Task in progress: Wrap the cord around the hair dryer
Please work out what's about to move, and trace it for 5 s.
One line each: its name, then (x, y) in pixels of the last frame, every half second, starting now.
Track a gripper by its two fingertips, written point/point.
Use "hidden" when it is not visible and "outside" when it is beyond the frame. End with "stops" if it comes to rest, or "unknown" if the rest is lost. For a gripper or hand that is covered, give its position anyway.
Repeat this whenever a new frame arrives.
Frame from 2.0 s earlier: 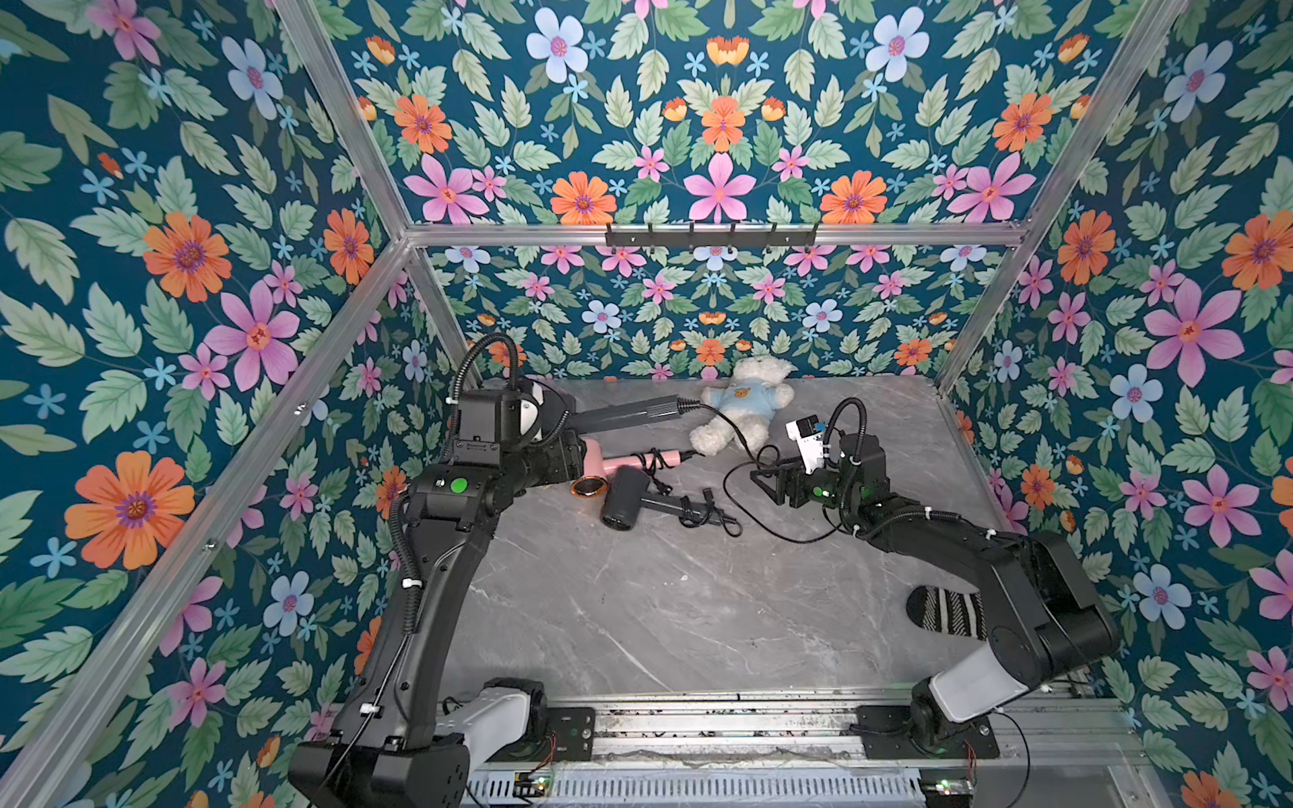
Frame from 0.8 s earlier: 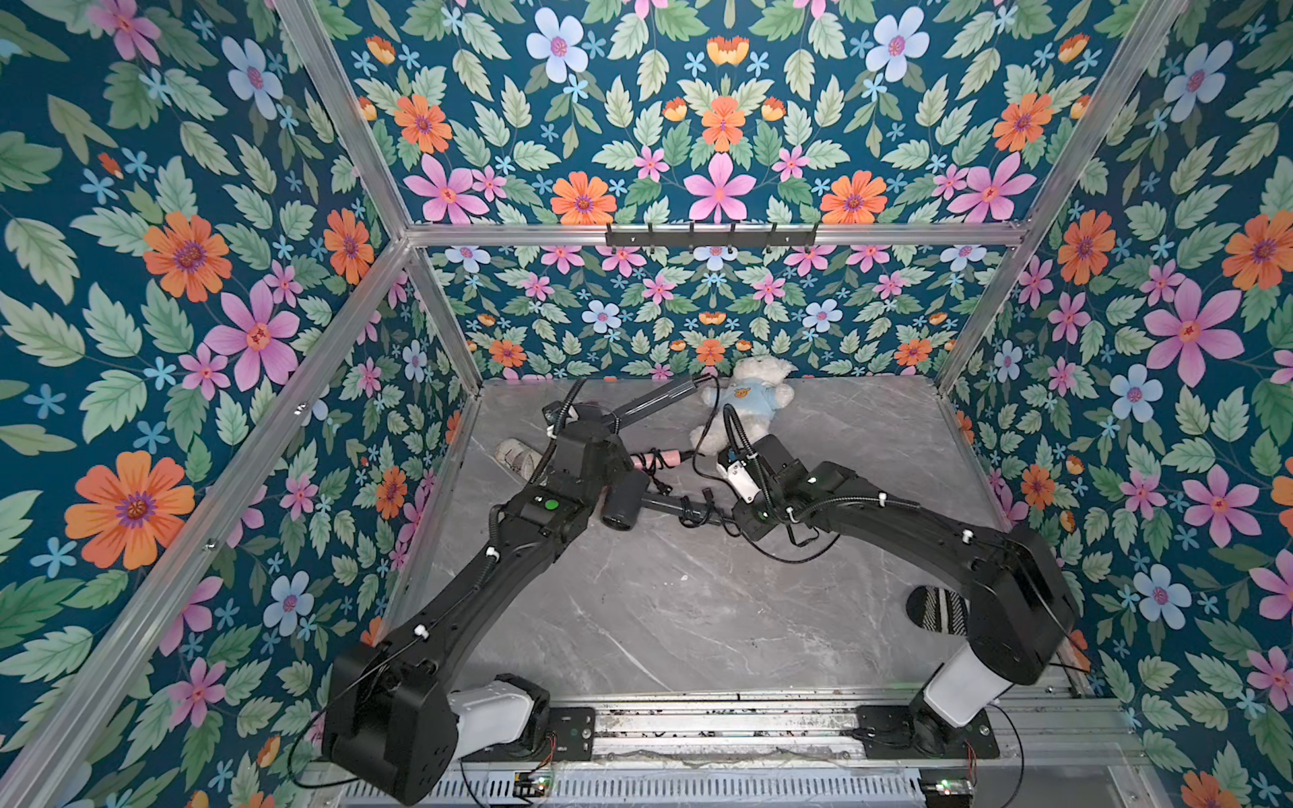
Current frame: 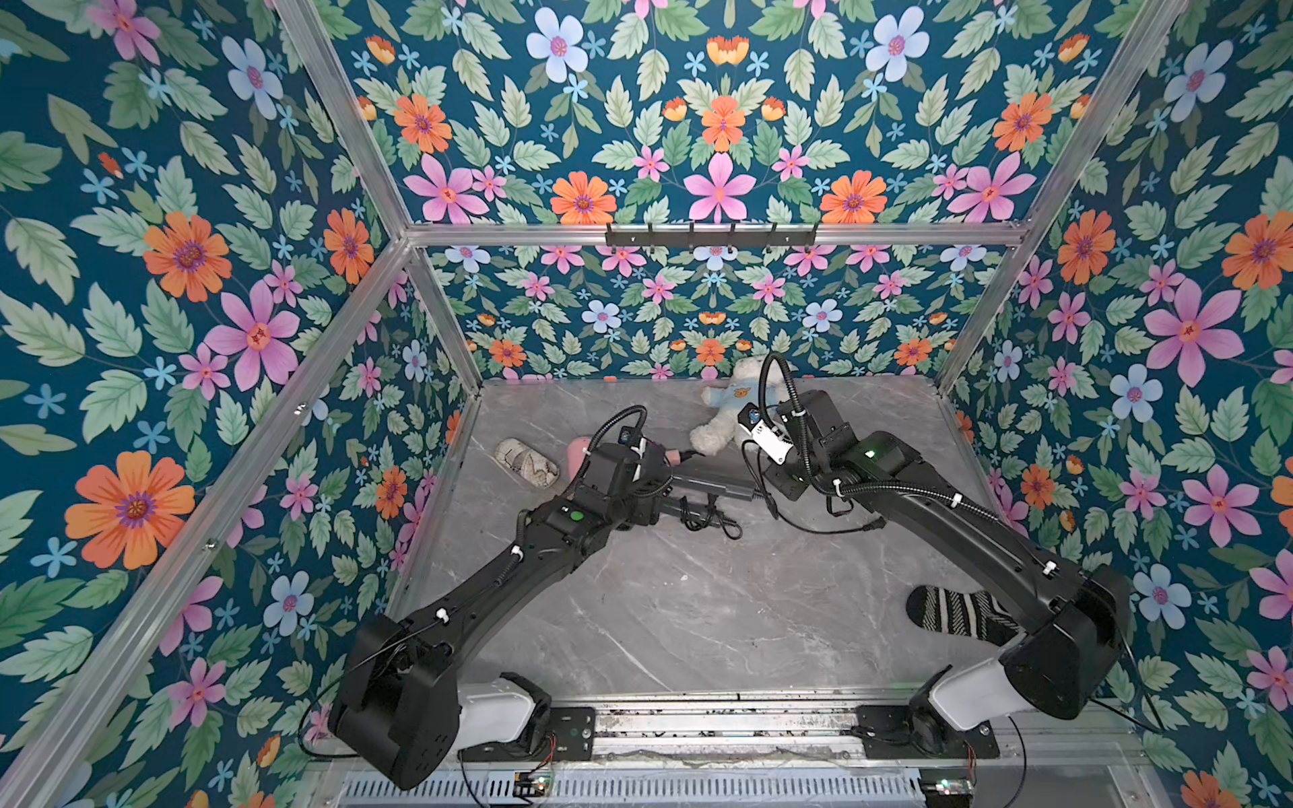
dark gray hair dryer: (683, 471) (703, 507) (685, 469) (629, 443) (645, 467) (674, 497) (683, 509) (681, 481) (653, 453) (654, 452) (687, 483)
black power cord: (798, 507) (794, 509) (804, 505) (747, 486) (757, 495) (781, 510) (798, 525) (804, 527) (778, 516) (784, 520) (817, 541)
robot's left gripper: (622, 482)/(659, 490) (664, 503)/(693, 518) (655, 481)/(684, 484) (589, 478)/(620, 460) (567, 490)/(603, 476) (619, 507)/(655, 517) (632, 507)/(667, 519) (643, 500)/(672, 500) (601, 491)/(633, 477) (598, 484)/(636, 472) (625, 490)/(663, 499)
robot's right gripper: (773, 460)/(775, 458) (757, 469)/(758, 467) (747, 489)/(748, 487) (737, 519)/(738, 517) (731, 502)/(732, 500) (757, 454)/(758, 452) (765, 480)/(766, 478) (745, 494)/(746, 493) (743, 496)/(744, 495) (747, 479)/(748, 478) (774, 475)/(775, 474)

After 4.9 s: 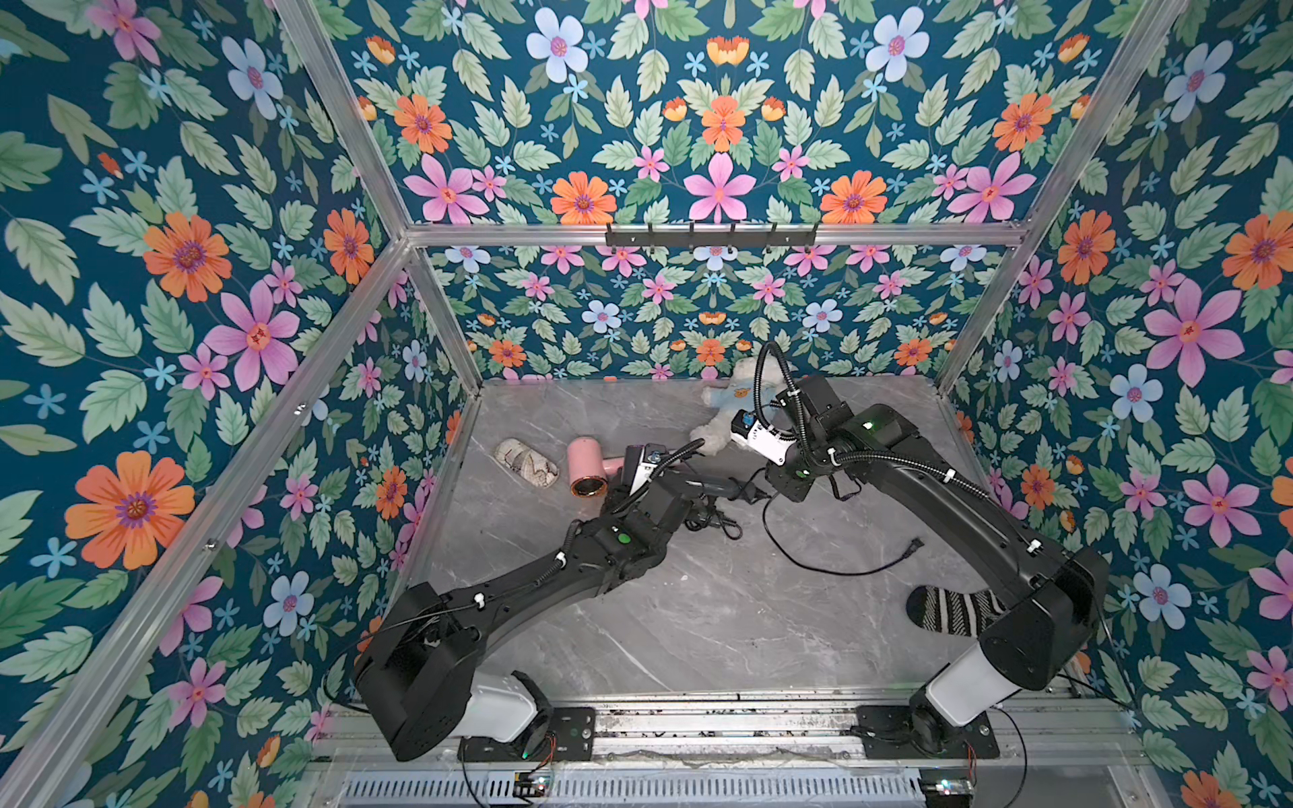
dark gray hair dryer: (685, 477) (693, 509) (687, 496) (688, 465) (665, 442) (657, 438) (649, 434) (661, 438) (673, 442) (605, 433) (606, 446)
black power cord: (816, 541) (820, 541) (819, 538) (815, 526) (826, 503) (810, 511) (796, 513) (795, 516) (794, 519) (771, 531) (758, 491)
robot's left gripper: (620, 488)/(658, 494) (637, 505)/(673, 523) (652, 516)/(688, 531) (649, 473)/(688, 481) (625, 464)/(666, 463) (616, 467)/(657, 461) (627, 470)/(657, 456) (644, 473)/(672, 463) (656, 475)/(677, 465) (563, 475)/(594, 454) (549, 482)/(586, 470)
robot's right gripper: (770, 474)/(771, 472) (767, 494)/(767, 493) (752, 499)/(752, 498) (749, 471)/(759, 460) (769, 481)/(781, 474) (774, 504)/(775, 504) (763, 511)/(765, 511) (767, 496)/(769, 495) (758, 506)/(759, 506) (745, 534)/(747, 533) (733, 465)/(735, 464)

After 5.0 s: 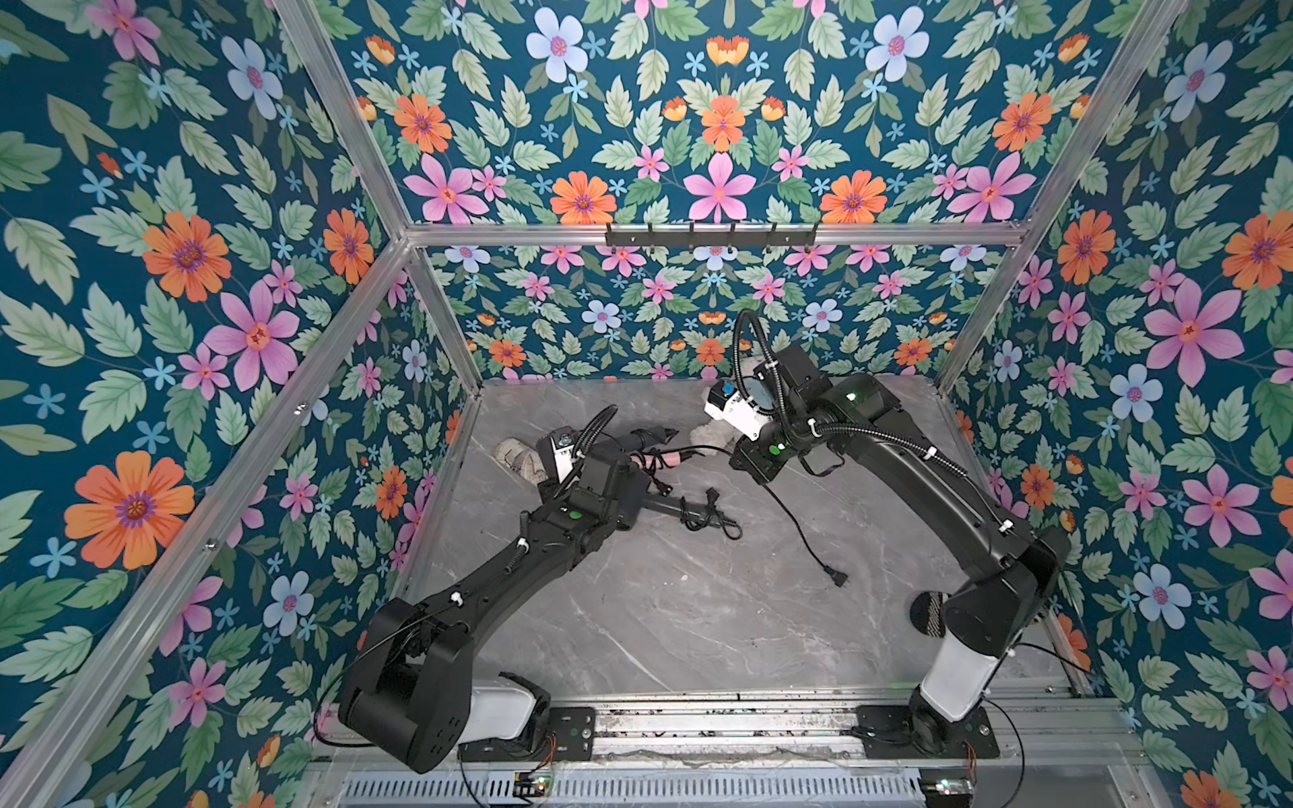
dark gray hair dryer: (606, 446) (657, 479) (693, 505) (659, 462) (634, 427) (624, 421) (621, 428) (647, 443) (676, 472) (700, 505) (715, 507)
black power cord: (758, 491) (747, 459) (778, 495) (777, 495) (746, 482) (737, 484) (730, 492) (728, 485) (753, 475) (767, 489) (777, 513)
robot's left gripper: (549, 482)/(586, 470) (585, 490)/(623, 491) (658, 513)/(686, 523) (629, 481)/(656, 479) (615, 455)/(642, 445) (617, 450)/(642, 439) (578, 468)/(609, 448) (597, 470)/(634, 459) (612, 480)/(649, 483) (647, 502)/(681, 518) (671, 499)/(703, 519)
robot's right gripper: (733, 465)/(735, 464) (738, 412)/(740, 411) (750, 433)/(752, 431) (741, 462)/(742, 461) (729, 495)/(732, 493) (733, 510)/(733, 510) (720, 554)/(721, 553) (727, 521)/(728, 519) (763, 462)/(764, 460) (789, 437)/(791, 436) (783, 469)/(784, 468)

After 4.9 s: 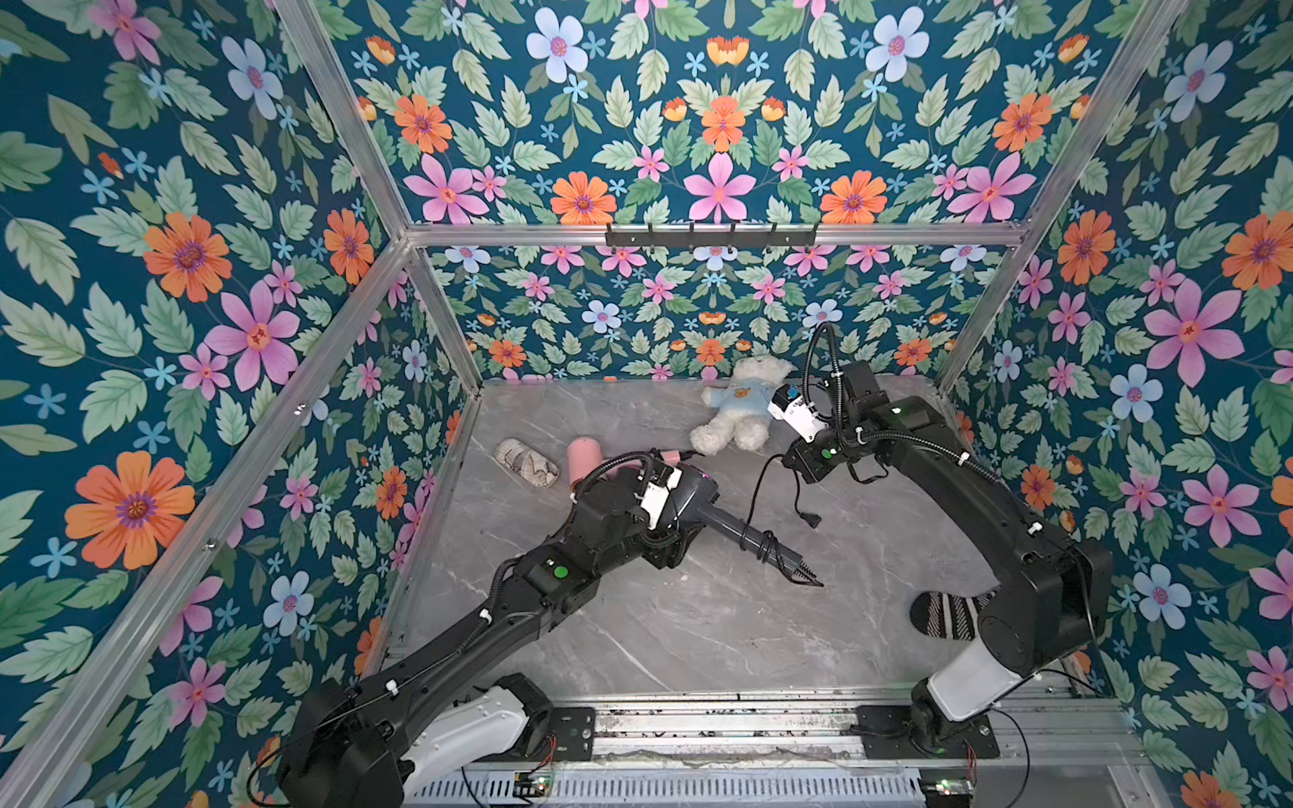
dark gray hair dryer: (717, 515) (706, 473) (683, 438) (689, 443) (705, 464) (742, 512) (732, 530) (720, 511) (714, 479) (705, 454) (694, 436)
black power cord: (778, 517) (775, 498) (774, 481) (771, 473) (780, 487) (801, 533) (788, 555) (780, 536) (794, 503) (803, 476) (802, 455)
robot's left gripper: (670, 504)/(702, 525) (679, 475)/(712, 485) (650, 462)/(686, 457) (643, 468)/(681, 463) (644, 471)/(682, 475) (683, 507)/(716, 527) (673, 516)/(704, 542) (661, 507)/(696, 528) (670, 487)/(706, 504) (662, 456)/(701, 461) (658, 457)/(695, 458)
robot's right gripper: (786, 462)/(787, 460) (771, 491)/(772, 490) (760, 507)/(761, 507) (757, 480)/(758, 480) (781, 468)/(783, 467) (790, 510)/(791, 508) (778, 525)/(778, 523) (751, 515)/(753, 512) (780, 452)/(798, 443) (794, 469)/(807, 465) (814, 457)/(829, 457)

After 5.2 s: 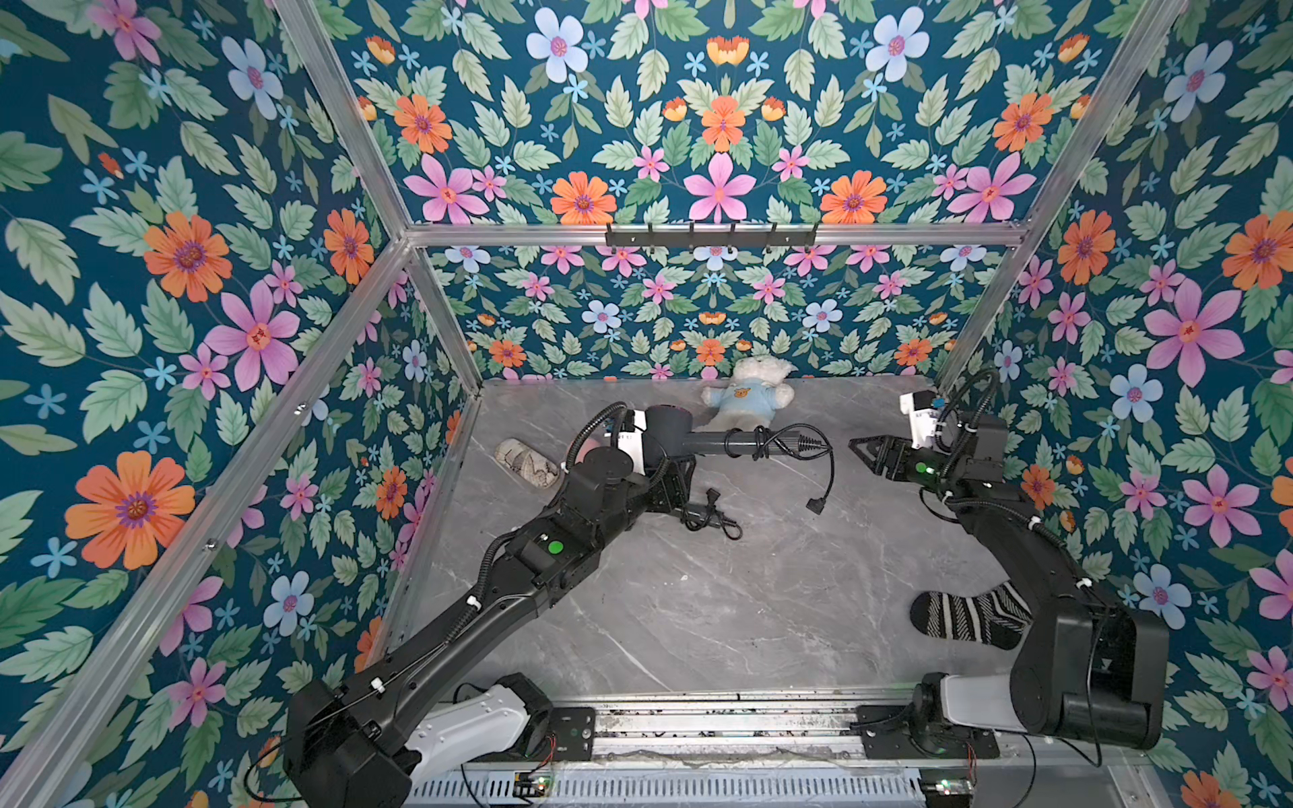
dark gray hair dryer: (691, 436) (678, 430) (681, 430) (684, 432) (701, 448) (740, 484) (756, 482) (727, 449) (706, 450) (701, 466) (725, 505)
black power cord: (798, 452) (782, 436) (784, 436) (784, 436) (794, 444) (814, 489) (816, 493) (789, 463) (768, 469) (757, 486) (774, 518)
robot's left gripper: (656, 459)/(692, 458) (646, 454)/(682, 449) (648, 457)/(683, 452) (651, 461)/(686, 456) (657, 467)/(691, 463) (707, 503)/(737, 508) (732, 497)/(754, 502) (703, 475)/(727, 470) (660, 470)/(694, 460) (645, 482)/(683, 480) (657, 499)/(693, 514)
robot's right gripper: (848, 442)/(865, 445) (825, 474)/(839, 464) (804, 471)/(816, 462) (801, 463)/(805, 460) (812, 446)/(813, 445) (809, 437)/(810, 437) (793, 464)/(794, 463) (782, 489)/(783, 488) (758, 506)/(759, 505) (759, 492)/(760, 492) (774, 500)/(775, 499)

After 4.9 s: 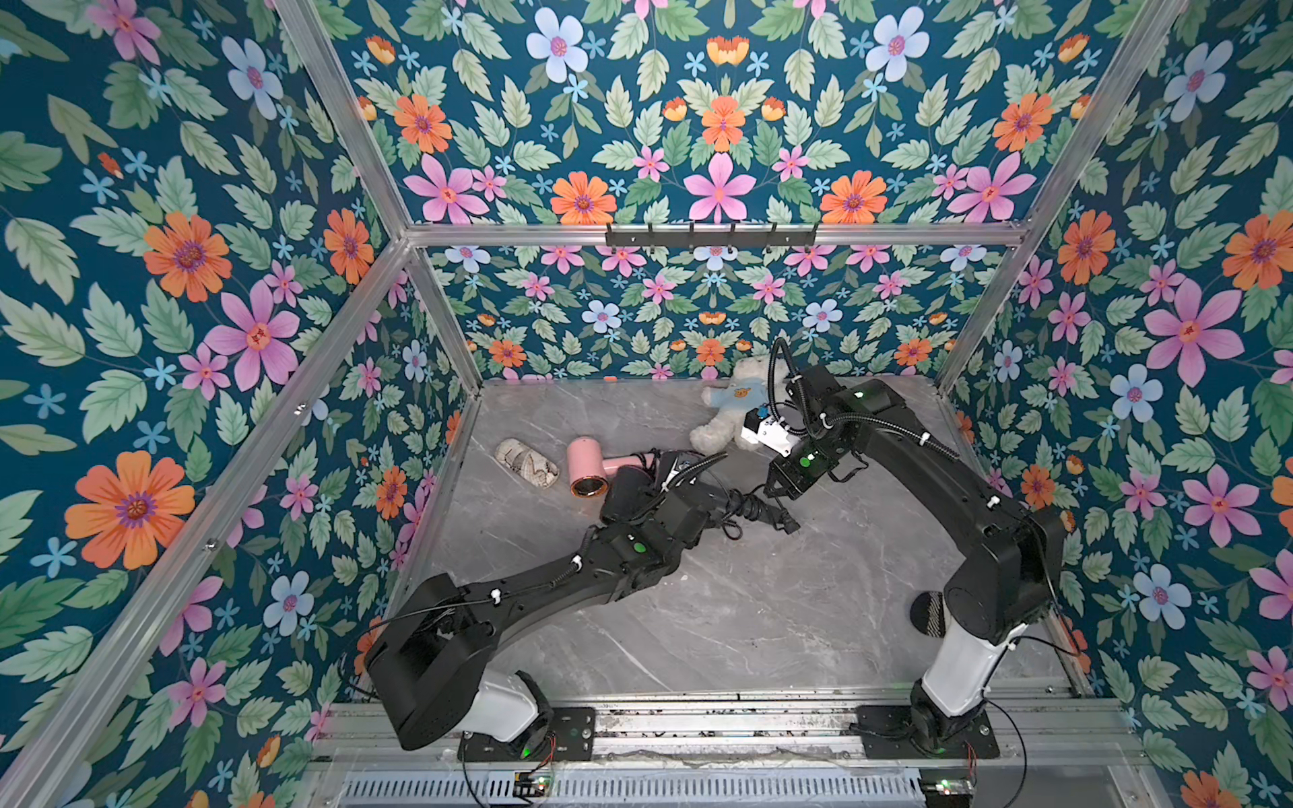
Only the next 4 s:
dark gray hair dryer: (723, 497) (733, 537) (713, 519) (710, 486) (710, 476) (716, 481) (718, 479) (710, 470) (703, 463)
black power cord: (770, 507) (790, 564) (786, 543) (790, 509) (797, 496) (798, 489) (786, 478) (768, 456) (754, 438)
robot's left gripper: (653, 493)/(690, 505) (682, 528)/(713, 551) (677, 518)/(709, 538) (674, 474)/(709, 491) (674, 473)/(709, 490) (687, 492)/(717, 501) (694, 493)/(721, 495) (693, 495)/(711, 490) (693, 491)/(704, 478)
robot's right gripper: (768, 493)/(769, 492) (782, 527)/(782, 526) (768, 512)/(768, 511) (766, 480)/(767, 476) (775, 466)/(775, 464) (765, 481)/(765, 480) (736, 460)/(739, 459) (746, 461)/(750, 460) (741, 452)/(747, 449)

